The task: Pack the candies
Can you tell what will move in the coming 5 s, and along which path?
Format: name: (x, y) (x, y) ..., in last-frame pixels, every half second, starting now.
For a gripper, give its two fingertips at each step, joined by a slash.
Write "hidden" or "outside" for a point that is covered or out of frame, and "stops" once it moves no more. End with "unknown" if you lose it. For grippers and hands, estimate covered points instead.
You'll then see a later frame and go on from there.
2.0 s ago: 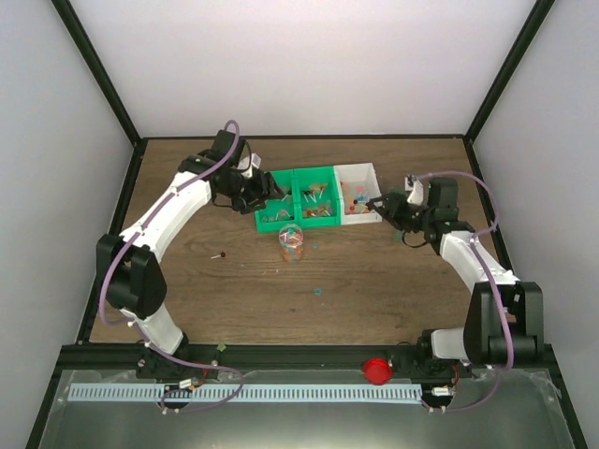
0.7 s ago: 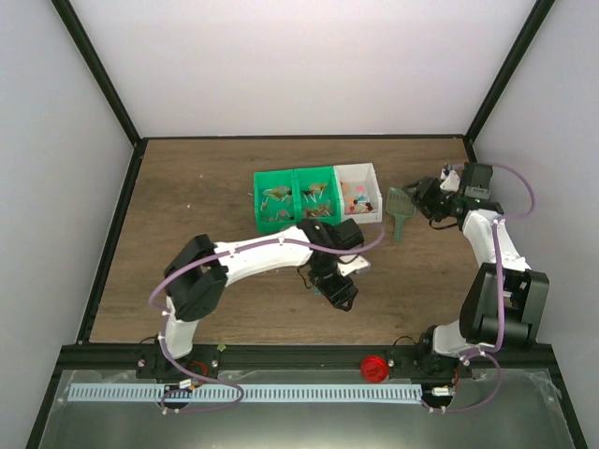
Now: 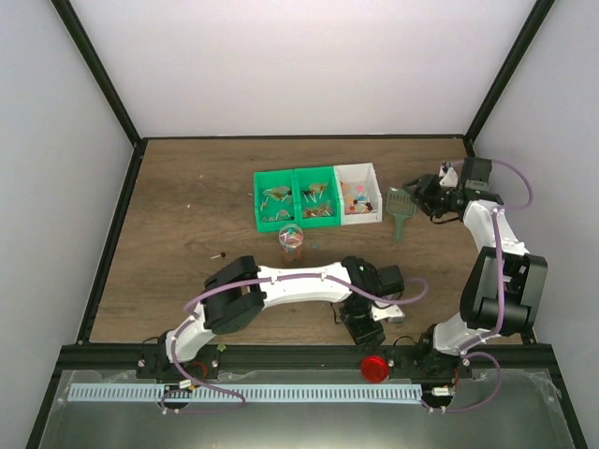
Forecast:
red jar lid: (374, 369) (374, 369) (375, 369) (375, 369) (372, 335) (367, 291) (375, 249) (380, 216) (381, 198) (377, 199) (375, 200)
robot's left gripper: (359, 336)/(370, 353) (362, 345)/(373, 361) (360, 354)/(370, 368) (363, 361)/(367, 366) (364, 360)/(364, 360) (351, 292)/(351, 292) (368, 224)/(369, 224) (379, 206)/(379, 205) stops
robot's right gripper: (404, 186)/(412, 196) (402, 192)/(410, 202) (402, 194)/(410, 204) (401, 199)/(409, 209) (401, 199)/(409, 209) (399, 191)/(406, 202) (391, 192)/(389, 213) (391, 193)/(387, 207) (383, 186)/(381, 197) (381, 181)/(380, 188) (372, 187)/(376, 188)

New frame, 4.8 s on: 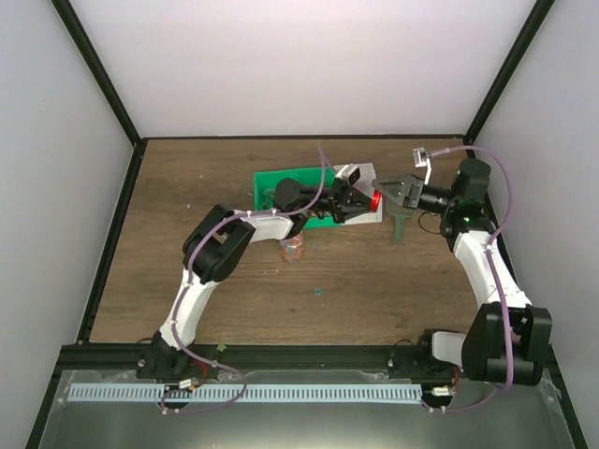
red jar lid: (375, 200) (375, 198) (376, 197) (376, 197) (377, 195) (372, 190) (340, 199) (307, 216) (297, 221) (287, 226) (289, 231)
robot's left gripper: (376, 206)/(376, 205) (376, 206)/(376, 205) (376, 204)/(376, 203) (376, 204)/(376, 203) (375, 202)/(372, 194) (344, 180)/(341, 168) (277, 130)/(281, 119) (255, 171)/(265, 164) (249, 177)/(260, 171) (246, 179)/(257, 174) (244, 187)/(255, 181)
robot's right gripper: (373, 183)/(377, 185) (372, 192)/(377, 189) (371, 198)/(375, 195) (371, 199)/(375, 196) (372, 195)/(375, 193) (372, 190)/(375, 188) (330, 199)/(336, 198) (298, 215)/(312, 217) (281, 218)/(300, 219) (273, 226)/(294, 222) (278, 233)/(300, 228)

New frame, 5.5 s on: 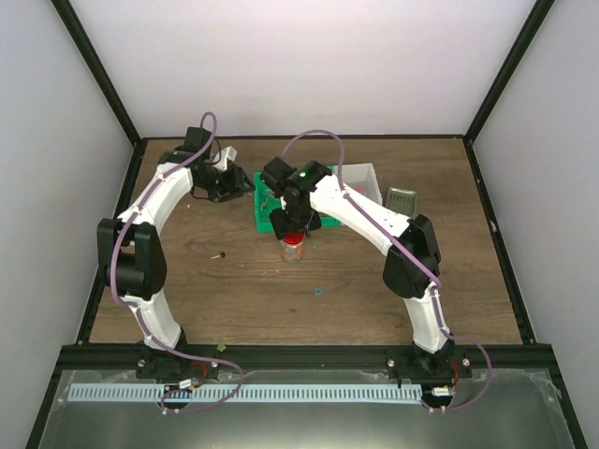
red jar lid: (293, 236) (291, 238) (289, 240) (296, 263) (310, 307) (310, 308) (310, 308) (309, 308) (306, 299) (301, 264) (295, 243)
robot's left gripper: (243, 193)/(254, 188) (243, 194)/(254, 188) (243, 195)/(254, 190) (244, 194)/(255, 189) (244, 194)/(255, 189) (241, 196)/(253, 190) (235, 207)/(248, 202) (233, 208)/(248, 202) (228, 209)/(252, 200) (229, 210)/(248, 201) (262, 231)/(275, 227)
robot's right gripper: (280, 236)/(303, 229) (279, 240)/(302, 232) (274, 241)/(301, 232) (275, 240)/(299, 233) (287, 234)/(312, 229) (308, 238)/(331, 238) (308, 297)/(320, 295) (313, 305)/(320, 303) (318, 301)/(319, 301) (317, 253)/(317, 253) (307, 236)/(307, 236)

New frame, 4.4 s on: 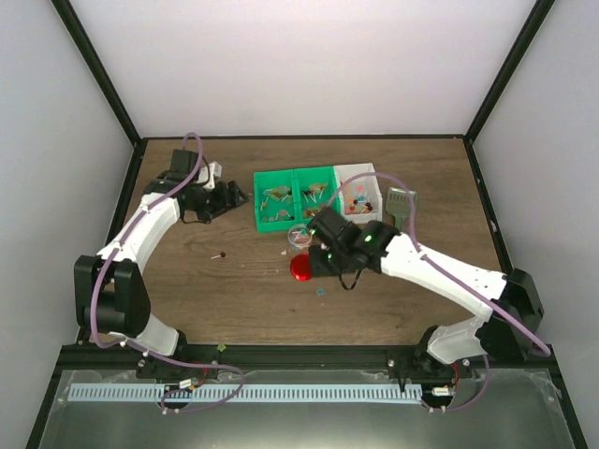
red jar lid: (302, 267) (296, 246) (292, 234) (294, 233) (297, 232) (299, 236) (300, 239) (298, 236) (295, 232) (298, 231) (301, 230)
robot's left gripper: (227, 209)/(248, 199) (259, 230)/(272, 226) (268, 240)/(281, 237) (273, 235)/(286, 232) (274, 238)/(286, 235) (276, 237)/(288, 234) (277, 238)/(289, 235) (278, 238)/(290, 235) (279, 237)/(291, 234) stops
robot's right gripper: (316, 267)/(316, 267) (309, 236)/(309, 236) (302, 236)/(302, 236) (301, 234)/(304, 235) (300, 232)/(309, 233) stops

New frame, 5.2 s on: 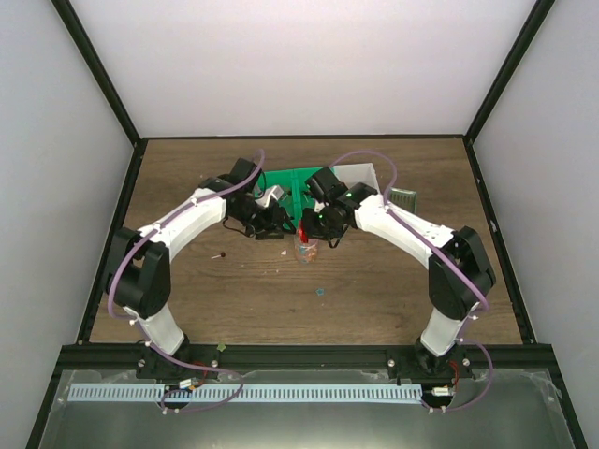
robot's left gripper: (284, 237)/(295, 233) (290, 239)/(302, 235) (293, 239)/(304, 236) (293, 240)/(304, 236) (295, 237)/(306, 234) stops
robot's right gripper: (305, 233)/(311, 234) (307, 230)/(313, 231) (309, 232)/(314, 233) (313, 236)/(318, 237) (318, 236)/(322, 237) (319, 230)/(323, 231) stops

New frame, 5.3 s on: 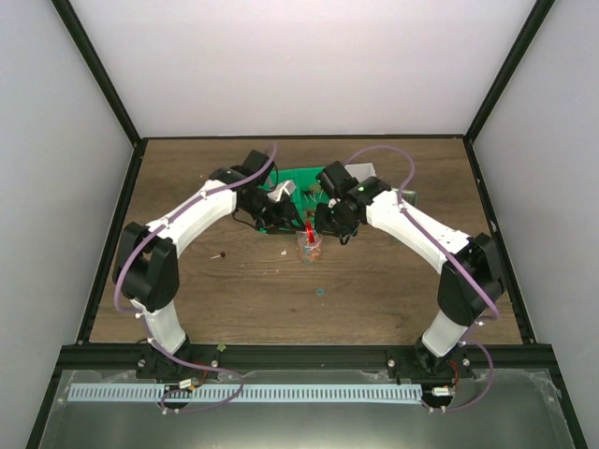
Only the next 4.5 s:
robot's right gripper: (323, 229)/(326, 230) (325, 230)/(329, 231) (326, 231)/(329, 231) (327, 230)/(330, 231) (327, 231)/(330, 231) (327, 231)/(330, 232) (325, 232)/(328, 233) (329, 239)/(332, 239) (332, 239)/(335, 240) (337, 232)/(348, 233)

